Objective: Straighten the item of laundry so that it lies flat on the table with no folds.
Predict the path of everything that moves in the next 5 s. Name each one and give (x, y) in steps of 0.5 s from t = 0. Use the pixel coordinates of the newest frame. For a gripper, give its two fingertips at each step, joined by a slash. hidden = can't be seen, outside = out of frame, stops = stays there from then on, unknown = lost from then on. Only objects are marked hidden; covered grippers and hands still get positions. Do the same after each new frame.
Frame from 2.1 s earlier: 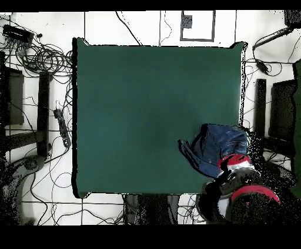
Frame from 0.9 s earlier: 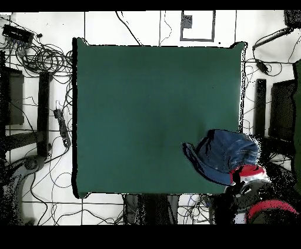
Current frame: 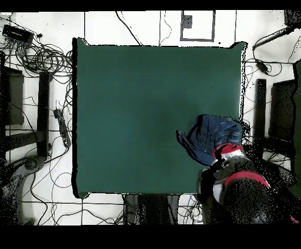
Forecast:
blue jeans: (212, 139) (200, 126) (208, 99) (209, 82) (203, 62) (190, 51) (193, 71) (180, 126) (179, 143) (177, 145) (166, 154)
gripper: (231, 150)/(231, 150) (216, 133)/(216, 133) (222, 106)/(222, 106) (232, 81)/(232, 81) (222, 61)/(222, 61) (211, 49)/(211, 49) (216, 63)/(216, 63) (190, 131)/(190, 131) (192, 151)/(192, 151) (182, 157)/(182, 157) (169, 163)/(169, 163)

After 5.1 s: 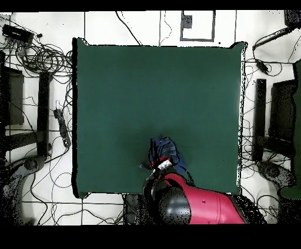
blue jeans: (164, 156) (179, 151) (200, 152) (203, 152) (195, 153) (213, 162) (215, 160) (244, 174) (261, 180) (270, 180) (277, 177)
gripper: (169, 162)/(169, 162) (185, 161)/(185, 161) (217, 166)/(217, 166) (213, 165)/(213, 165) (217, 165)/(217, 165) (237, 173)/(237, 173) (235, 172)/(235, 172) (289, 198)/(289, 198) outside outside outside

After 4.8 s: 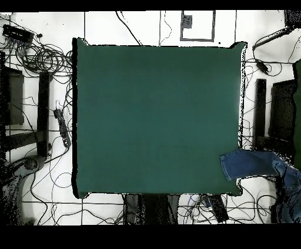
blue jeans: (277, 179) (275, 175) (270, 168) (271, 169) (275, 168) (297, 162) (290, 167) (286, 170) (283, 160) (278, 165) (271, 156)

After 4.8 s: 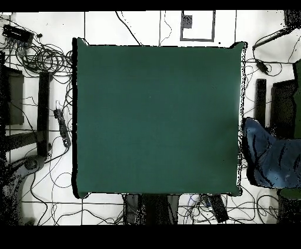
blue jeans: (274, 159) (267, 153) (262, 152) (258, 149) (245, 144) (230, 139) (214, 138) (206, 140) (203, 141) (205, 142) (204, 139)
gripper: outside outside (297, 170)/(297, 170) (289, 163)/(289, 163) (265, 156)/(265, 156) (240, 152)/(240, 152) (216, 156)/(216, 156) (206, 158)/(206, 158) (210, 157)/(210, 157) (225, 157)/(225, 157) (222, 151)/(222, 151)

